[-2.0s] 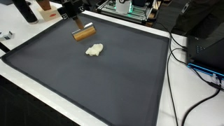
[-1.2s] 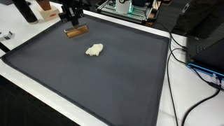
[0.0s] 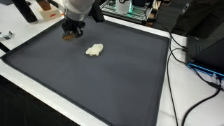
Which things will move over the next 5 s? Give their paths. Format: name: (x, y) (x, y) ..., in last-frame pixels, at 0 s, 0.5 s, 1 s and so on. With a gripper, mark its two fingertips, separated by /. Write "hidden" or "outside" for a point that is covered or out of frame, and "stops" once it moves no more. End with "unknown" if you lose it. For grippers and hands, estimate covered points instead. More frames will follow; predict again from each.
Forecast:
wooden hand roller: (71, 34) (70, 36) (69, 39) (70, 44) (70, 45) (73, 45) (77, 42) (79, 31) (85, 19) (89, 13) (90, 12)
robot gripper: (69, 32)/(74, 30) (69, 33)/(74, 32) (68, 36)/(73, 35) (70, 40)/(75, 39) (70, 41)/(75, 39) (71, 41)/(76, 38) (75, 35)/(78, 32) (74, 18)/(77, 16) (79, 2)/(78, 0) outside outside

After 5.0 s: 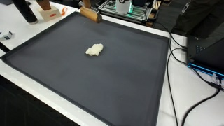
wooden hand roller: (90, 12) (92, 23) (95, 33) (96, 40) (97, 41) (98, 41) (99, 41) (98, 42) (93, 46) (92, 47) (97, 43)
robot gripper: outside (91, 12)/(86, 10) (95, 22)/(90, 20) (97, 29)/(92, 28) (98, 32)/(93, 30) (99, 32)/(94, 31) (100, 33)/(95, 31) (99, 33)/(94, 32) (94, 36)/(89, 34) (93, 37)/(89, 35) (98, 35)/(93, 33)

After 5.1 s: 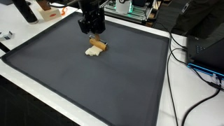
wooden hand roller: (98, 42) (95, 45) (90, 48) (94, 45) (96, 40) (94, 35) (92, 34) (89, 34) (86, 35) (80, 41) (75, 41)
robot gripper: (99, 35)/(94, 33) (95, 36)/(91, 34) (91, 39)/(87, 36) (95, 37)/(90, 35) (96, 32)/(91, 30) (93, 24)/(89, 22) (90, 21)/(87, 19) (85, 21)/(85, 19) (81, 21)/(83, 18) (75, 28)/(79, 25) (71, 31)/(75, 28)

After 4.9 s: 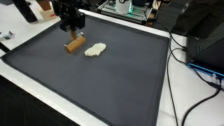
wooden hand roller: (75, 42) (75, 38) (76, 37) (75, 38) (73, 37) (70, 37) (69, 37) (68, 38) (67, 39) (66, 42) (69, 43)
robot gripper: (71, 31)/(75, 28) (72, 30)/(77, 28) (73, 31)/(78, 29) (73, 33)/(78, 30) (72, 33)/(76, 31) (70, 34)/(75, 32) (69, 34)/(74, 32) (68, 35)/(73, 33) (67, 35)/(71, 33) (64, 36)/(69, 34) (66, 34)/(71, 32)

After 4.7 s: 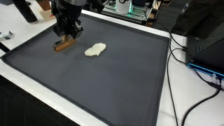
wooden hand roller: (65, 43) (73, 43) (85, 42) (97, 40) (107, 39) (109, 40) (110, 43) (111, 45) (111, 46) (111, 47) (109, 48)
robot gripper: (63, 36)/(68, 34) (69, 33)/(73, 30) (78, 31)/(82, 28) (88, 29)/(91, 26) (96, 29)/(98, 25) (97, 31)/(100, 27) (97, 34)/(100, 30) (98, 36)/(101, 33) (99, 38)/(101, 34) (99, 39)/(101, 35) (97, 39)/(100, 36)

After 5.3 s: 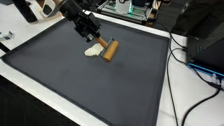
wooden hand roller: (107, 48) (102, 46) (97, 42) (92, 38) (91, 31) (92, 23) (92, 16) (93, 17) (96, 23) (102, 36) (103, 40)
robot gripper: (96, 40)/(99, 36) (91, 36)/(95, 32) (86, 31)/(90, 28) (82, 25)/(86, 22) (82, 17)/(85, 14) (84, 11)/(86, 8) outside outside (93, 8)/(89, 6) (100, 26)/(96, 24) (103, 31)/(98, 29)

